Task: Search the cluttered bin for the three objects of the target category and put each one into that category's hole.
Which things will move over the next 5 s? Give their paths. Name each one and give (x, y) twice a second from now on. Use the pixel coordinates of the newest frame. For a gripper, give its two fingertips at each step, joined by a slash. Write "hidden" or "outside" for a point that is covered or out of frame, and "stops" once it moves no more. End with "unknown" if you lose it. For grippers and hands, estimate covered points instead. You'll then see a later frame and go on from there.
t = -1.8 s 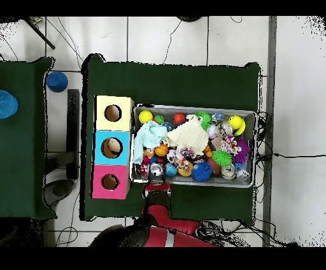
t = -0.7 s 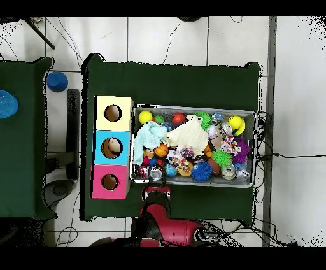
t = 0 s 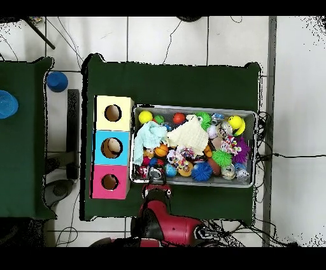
silver-topped can: (157, 172) (157, 170) (157, 169) (157, 168) (158, 166) (158, 164) (158, 161) (158, 161) hidden hidden hidden
dark red can: (143, 171) (143, 171) (143, 170) (143, 169) (143, 167) (144, 164) (145, 162) (145, 162) hidden hidden hidden
gripper: (156, 177)/(165, 177) (156, 176)/(166, 176) (156, 174)/(165, 175) (156, 173)/(166, 173) (157, 170)/(167, 170) (157, 168)/(166, 169) (158, 163)/(167, 163) (159, 155)/(168, 156) (157, 144)/(167, 144) (153, 135)/(163, 136) (153, 141)/(162, 142)

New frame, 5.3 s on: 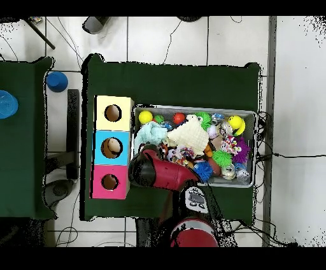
gripper: (153, 143)/(162, 144) (153, 142)/(162, 143) (153, 141)/(163, 142) (153, 141)/(163, 143) (153, 142)/(162, 143) (153, 142)/(162, 143) (153, 142)/(162, 143) (152, 143)/(161, 144) (150, 145)/(160, 146) (148, 152)/(157, 152) (145, 157)/(155, 157)

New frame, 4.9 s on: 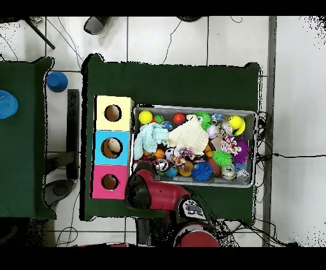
light blue cloth: (150, 139) (150, 139) (150, 138) (150, 137) (150, 137) (151, 135) (151, 132) (151, 131) (151, 132) (151, 133) (150, 135)
gripper: (146, 156)/(155, 157) (145, 155)/(154, 155) (144, 153)/(153, 153) (144, 153)/(153, 153) (144, 151)/(153, 151) (144, 148)/(153, 148) (145, 143)/(154, 143) (147, 143)/(152, 143) (151, 143)/(151, 143) (151, 144)/(151, 144) (150, 152)/(150, 152)

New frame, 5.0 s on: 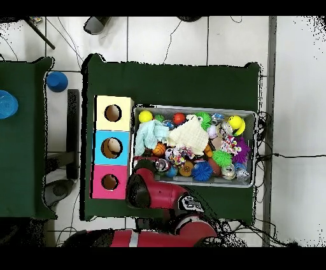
dark red can: hidden hidden (143, 169) (143, 169) (143, 169) (143, 169) (143, 169) (143, 168) (143, 167) (144, 164) (145, 160)
gripper: (150, 152)/(150, 152) (150, 157)/(150, 157) (150, 165)/(150, 165) (149, 170)/(149, 170) (145, 170)/(153, 171) (143, 171)/(153, 171) (142, 175)/(152, 176) (143, 174)/(152, 174) (142, 172)/(152, 172) (142, 168)/(152, 168) (144, 164)/(151, 165)

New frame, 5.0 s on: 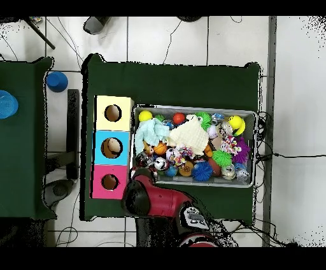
gripper: (144, 165)/(152, 165) (146, 164)/(150, 164) (144, 162)/(153, 163) (145, 160)/(154, 161) (148, 157)/(157, 157) (149, 150)/(159, 151) (150, 143)/(160, 143) (152, 131)/(162, 131) (152, 115)/(162, 115) (150, 114)/(160, 115) (149, 122)/(159, 122)

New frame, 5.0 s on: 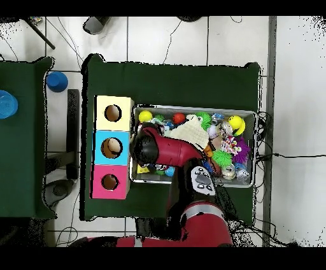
light blue cloth: (151, 133) (151, 135) (151, 135) (152, 136) (159, 140) (175, 149) (193, 158) (200, 161) (209, 159) (218, 158) (215, 153)
gripper: (149, 123)/(159, 124) (149, 127)/(158, 127) (154, 126)/(154, 126) (155, 126)/(155, 126) (164, 131)/(164, 131) (181, 144)/(181, 144) (201, 155)/(201, 155) (209, 157)/(209, 157) (219, 155)/(219, 155) (227, 154)/(227, 154) (219, 151)/(232, 155)

